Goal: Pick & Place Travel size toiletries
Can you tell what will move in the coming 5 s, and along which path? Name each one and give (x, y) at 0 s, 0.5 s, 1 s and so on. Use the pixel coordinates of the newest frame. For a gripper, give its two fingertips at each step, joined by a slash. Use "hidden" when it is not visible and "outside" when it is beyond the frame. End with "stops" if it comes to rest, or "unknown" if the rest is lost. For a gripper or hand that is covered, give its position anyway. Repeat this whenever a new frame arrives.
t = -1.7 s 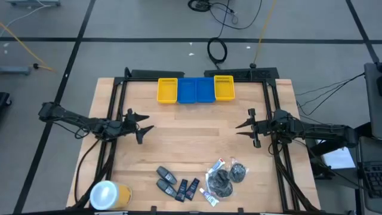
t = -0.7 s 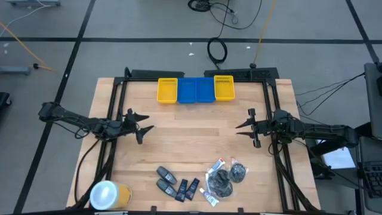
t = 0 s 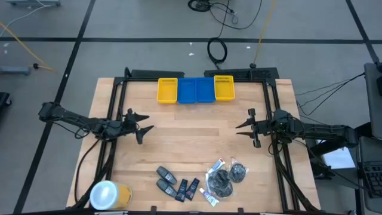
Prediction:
dark grey roll-on deodorant: (167, 175) (167, 175) (167, 175) (167, 175) (167, 175) (167, 175) (167, 175) (167, 175) (167, 175) (170, 175) (176, 174)
robot's left gripper: (151, 118)/(154, 127) (151, 117)/(154, 127) (151, 115)/(154, 124) (154, 123)/(154, 131) (161, 143)/(159, 153) (162, 160)/(159, 170) (160, 164)/(157, 175) (163, 167)/(160, 177) (165, 168)/(162, 178) (165, 170)/(163, 176) (165, 172)/(165, 173)

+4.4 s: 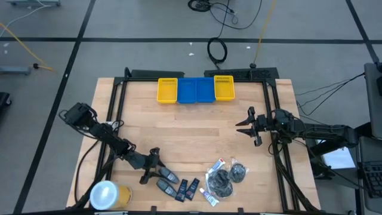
dark grey roll-on deodorant: (168, 175) (175, 174) (180, 174) (180, 174) (181, 173) (181, 174) (181, 174) (181, 175) (181, 177) stops
robot's left gripper: (165, 169)/(162, 177) (165, 171)/(163, 176) (167, 167)/(167, 170) (173, 167)/(171, 175) (179, 160)/(174, 167) (180, 162)/(175, 169) (180, 164)/(174, 169) (182, 164)/(174, 167) (182, 167)/(174, 169) (182, 168)/(174, 171) (182, 172)/(176, 175)

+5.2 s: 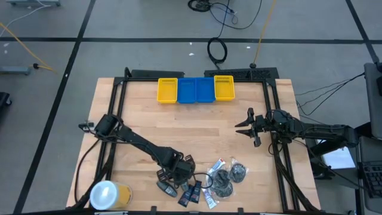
dark grey roll-on deodorant: (183, 180) (192, 158) (203, 137) (208, 126) (208, 121) (205, 118) stops
robot's left gripper: (182, 169)/(177, 172) (188, 150)/(184, 155) (198, 126)/(197, 132) (203, 119)/(203, 125) (203, 116)/(202, 122) (200, 112)/(200, 117) (198, 110)/(198, 115) (196, 109)/(196, 115) (199, 114)/(199, 118) (198, 113)/(198, 117) (190, 102)/(192, 108)
robot's right gripper: (236, 131)/(235, 127) (235, 132)/(235, 128) (237, 128)/(236, 124) (230, 129)/(229, 126) (222, 130)/(220, 123) (213, 127)/(212, 119) (209, 122)/(209, 116) (209, 120)/(209, 116) (209, 116)/(210, 112) (209, 119)/(209, 116) (209, 119)/(209, 116)

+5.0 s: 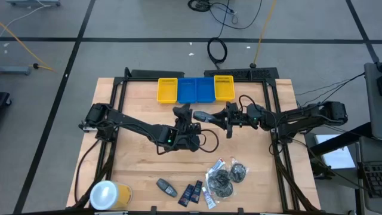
dark grey roll-on deodorant: (205, 117) (206, 107) (212, 95) (207, 88) (208, 88) (209, 90) stops
robot's left gripper: (190, 102)/(192, 108) (188, 109)/(190, 114) (183, 125)/(186, 132) (180, 129)/(183, 136) (180, 128)/(184, 135) (180, 129)/(184, 136) (180, 133)/(182, 140) (173, 159)/(172, 167) (163, 179)/(160, 188) stops
robot's right gripper: (209, 119)/(209, 116) (210, 109)/(211, 106) (215, 97)/(216, 94) (209, 90)/(211, 88) (208, 88)/(211, 86) (208, 88)/(213, 85) (201, 93)/(205, 90) (201, 108)/(203, 102) (200, 111)/(202, 106) stops

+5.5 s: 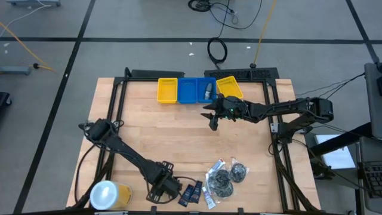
dark grey roll-on deodorant: hidden hidden hidden hidden hidden hidden (183, 138) (185, 128) (187, 120) (193, 120) (194, 119)
robot's left gripper: (163, 181)/(159, 189) (164, 180)/(161, 187) (166, 180)/(163, 188) (171, 180)/(168, 187) (171, 178)/(169, 185) (175, 156)/(174, 163) (178, 137)/(178, 144) (179, 120)/(180, 127) (182, 115)/(184, 121) (191, 116)/(193, 122) (191, 115)/(193, 121)
robot's right gripper: (201, 113)/(203, 108) (201, 113)/(203, 108) (202, 114)/(204, 108) (202, 114)/(204, 109) (202, 114)/(204, 109) (202, 114)/(204, 109) (202, 115)/(204, 109) (198, 121)/(198, 116) stops

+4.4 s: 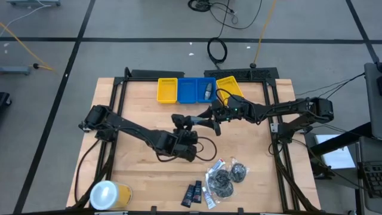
dark grey roll-on deodorant: (193, 120) (194, 119) (194, 119) (193, 118) (192, 117) (196, 101) (205, 92) (208, 88) (207, 88) stops
robot's left gripper: (191, 117)/(192, 123) (191, 115)/(193, 121) (191, 114)/(193, 121) (188, 112)/(190, 119) (182, 113)/(185, 121) (178, 118)/(181, 126) (177, 124)/(180, 133) stops
robot's right gripper: (197, 122)/(197, 117) (197, 122)/(197, 118) (197, 122)/(197, 119) (197, 122)/(196, 118) (197, 117)/(197, 113) (199, 102)/(200, 99) (207, 92)/(209, 89) (208, 89)/(211, 87) (206, 89)/(209, 88) (205, 90)/(210, 87) (201, 93)/(206, 89)

